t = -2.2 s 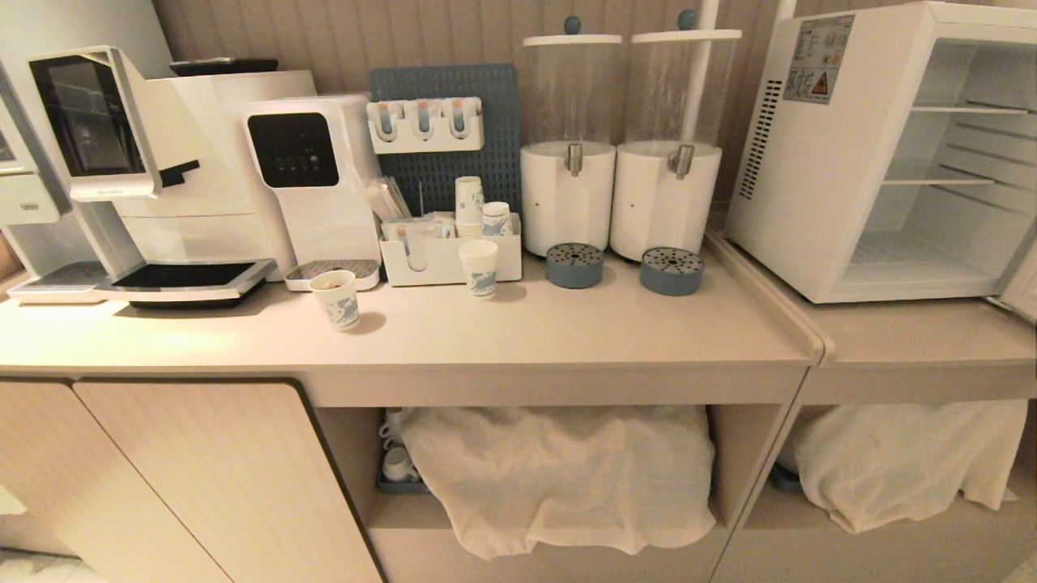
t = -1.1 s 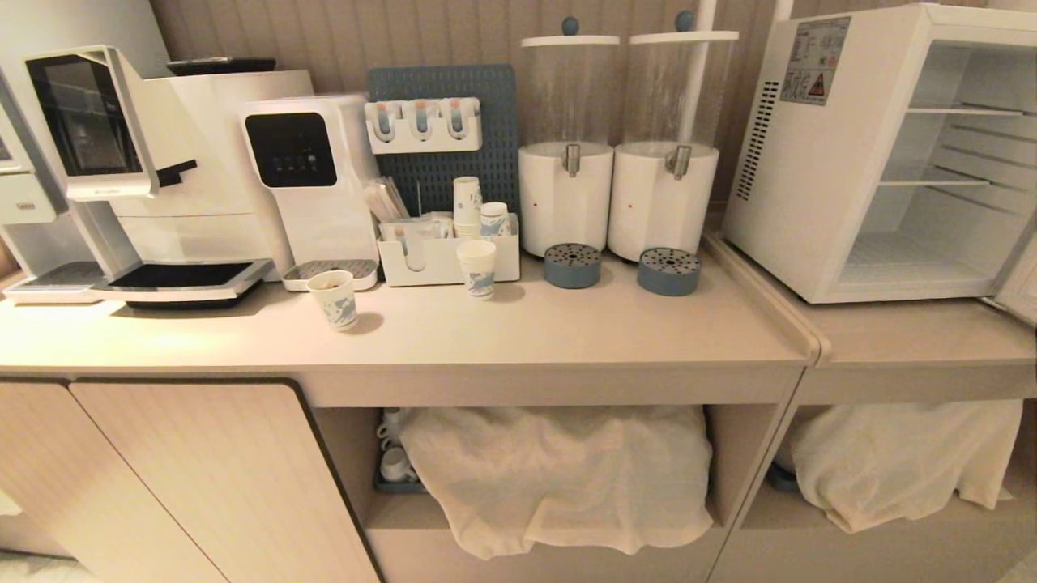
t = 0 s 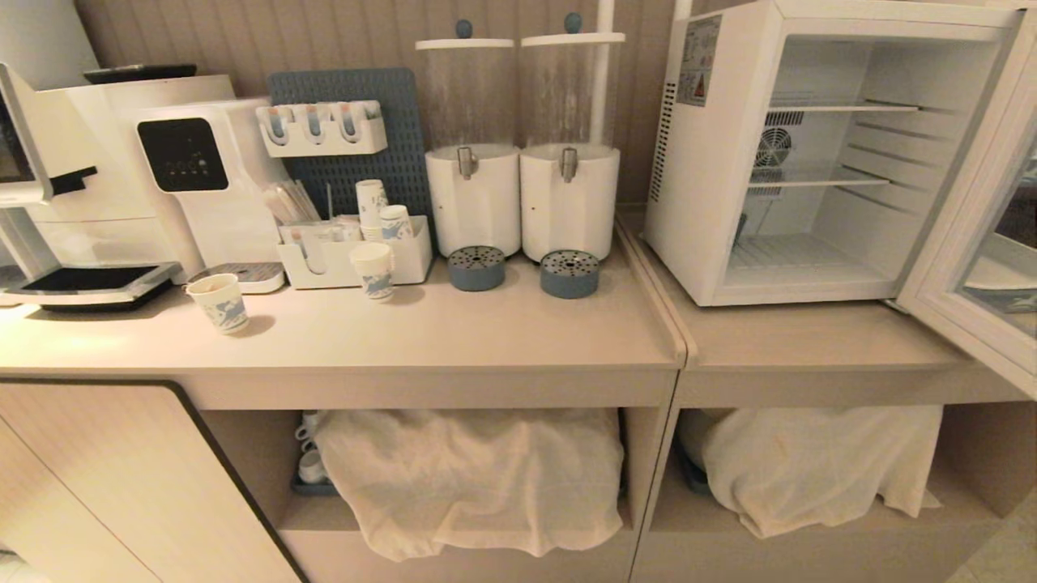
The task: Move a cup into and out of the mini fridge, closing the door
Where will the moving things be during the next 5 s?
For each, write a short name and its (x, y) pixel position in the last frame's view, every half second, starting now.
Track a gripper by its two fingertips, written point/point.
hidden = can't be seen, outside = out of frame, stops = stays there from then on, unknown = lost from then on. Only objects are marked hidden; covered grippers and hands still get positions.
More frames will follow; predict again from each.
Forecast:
white ceramic mug: hidden hidden hidden (935, 188) (861, 186) (814, 220) (798, 254) (795, 257) (794, 258) (796, 258) (834, 232)
robot's right gripper: outside outside outside (893, 218)/(968, 219) (805, 199)/(867, 202) (795, 217)/(848, 219) (774, 268)/(821, 269) (766, 278)/(812, 278) (767, 278)/(813, 278) (772, 269)/(819, 269) (797, 239)/(851, 241)

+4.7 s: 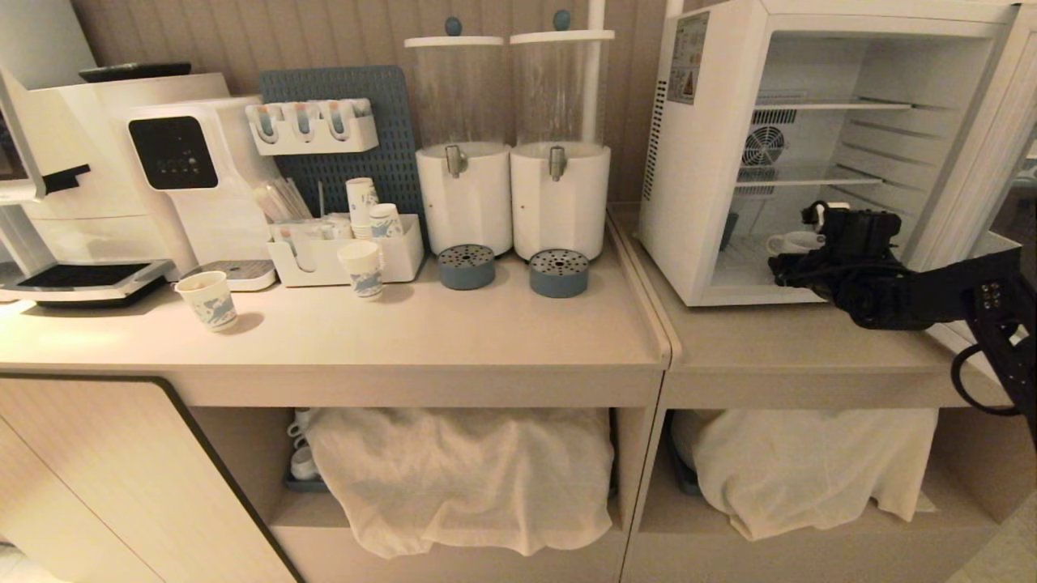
white ceramic mug: (799, 258) (866, 209) hidden hidden hidden hidden hidden hidden hidden hidden hidden
robot's right gripper: (777, 263)/(826, 264) (821, 223)/(881, 226) (934, 189)/(1018, 201) outside outside outside outside outside outside outside outside

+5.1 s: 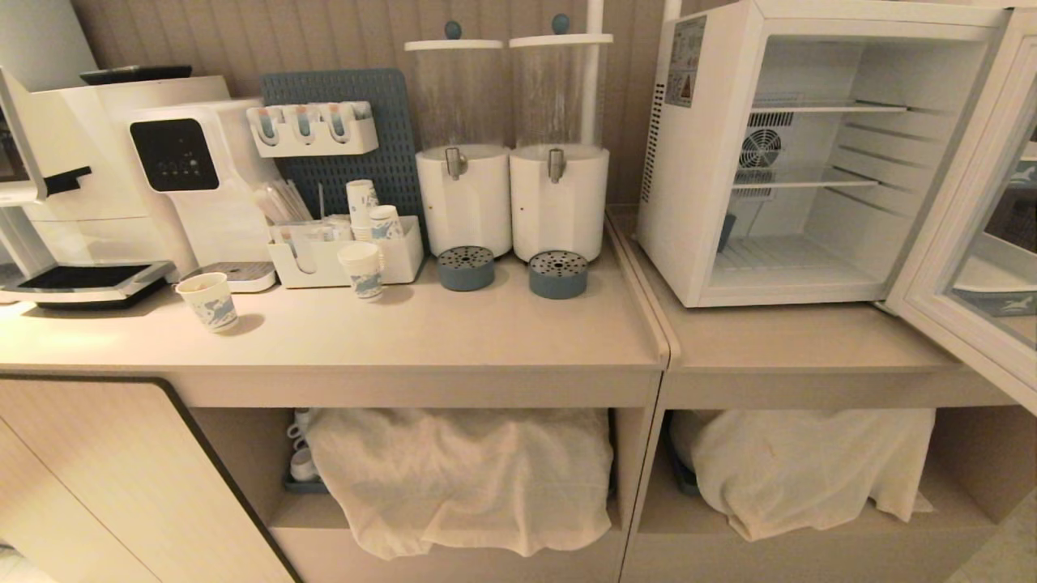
white ceramic mug: hidden hidden hidden hidden hidden (909, 238) (883, 254) (850, 265) (845, 268) stops
mini fridge glass door: (985, 220) (1000, 280) (1005, 302) stops
robot's right gripper: outside outside outside outside outside (858, 250)/(927, 258) (843, 258)/(903, 267) (822, 267)/(876, 274) (804, 290)/(855, 295) stops

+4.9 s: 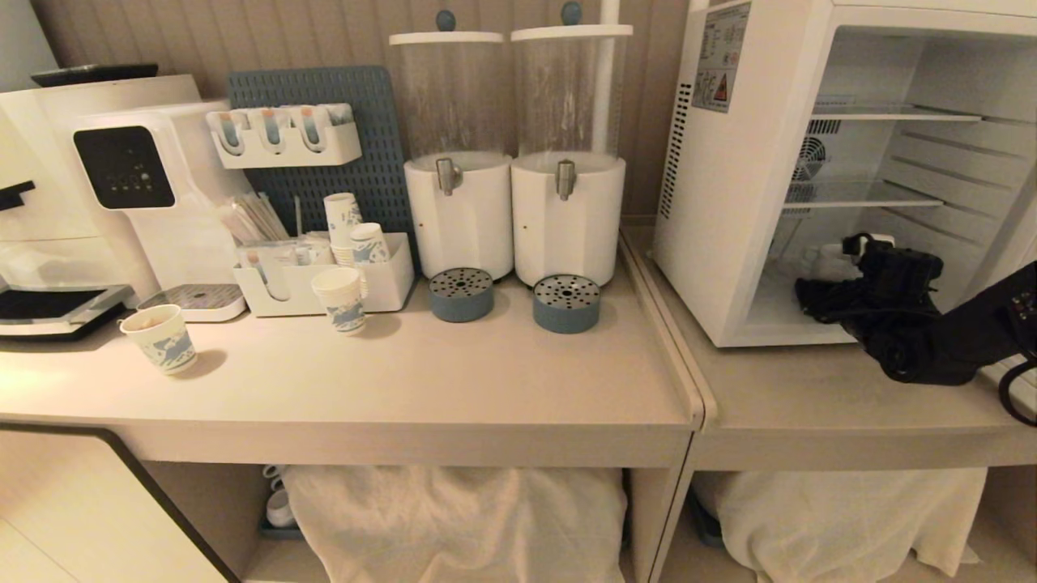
mini fridge glass door: (1006, 308) (1006, 308) (1006, 308) (1006, 308) (1006, 308) (1006, 308) (1006, 308) (1006, 308) (1006, 308) (1006, 308) (1002, 287)
robot's right gripper: (799, 293)/(854, 299) (797, 292)/(861, 299) (826, 273)/(904, 281) (941, 261)/(985, 266) outside outside outside outside stops

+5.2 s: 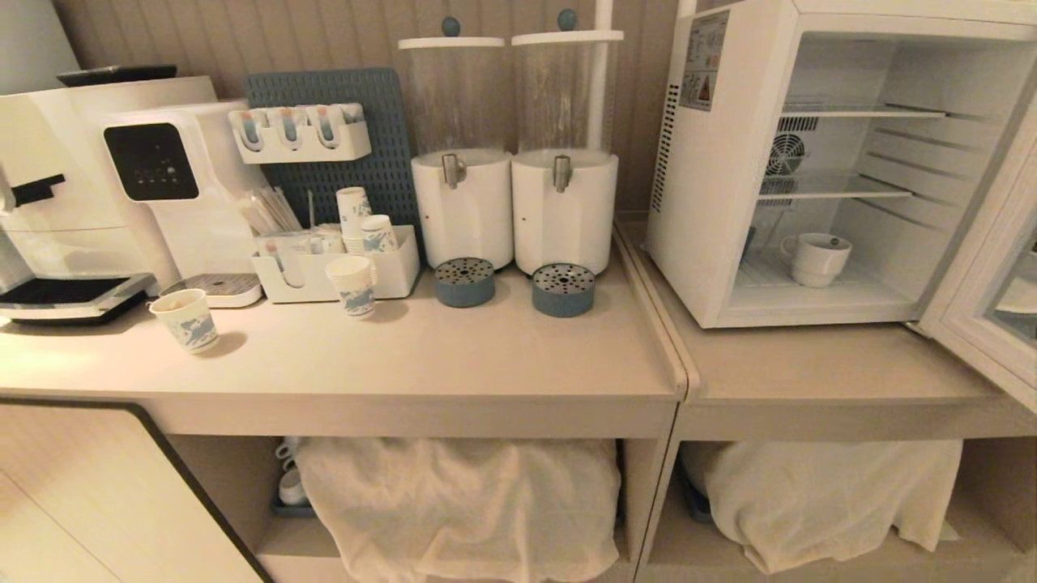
white ceramic mug: (818, 259) (809, 253) (772, 254) (719, 254) (666, 255) (612, 257) (571, 259) stops
mini fridge glass door: (998, 272) (994, 252) (979, 234) (955, 230) (924, 239) (891, 250) (851, 256) stops

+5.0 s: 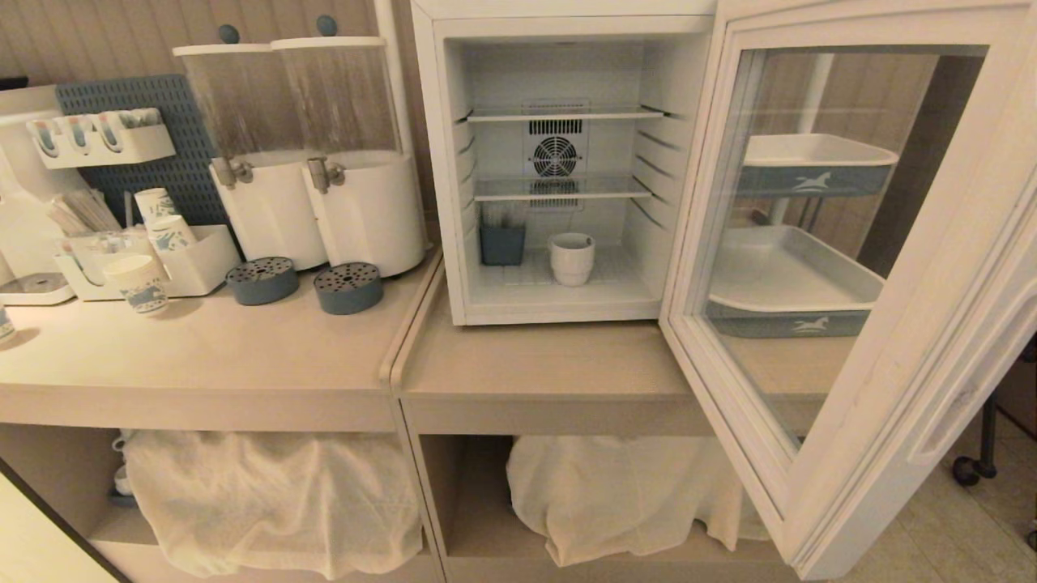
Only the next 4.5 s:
mini fridge glass door: (852, 256) (847, 257) (809, 261) (733, 256) (653, 221) (578, 189) (577, 183) stops
robot's right gripper: outside (953, 330)/(953, 329) (873, 318)/(872, 318) (737, 246)/(738, 246) (640, 219)/(641, 219) (608, 205)/(610, 205) (602, 205)/(604, 204) (623, 200)/(625, 200) (764, 149)/(766, 149) outside

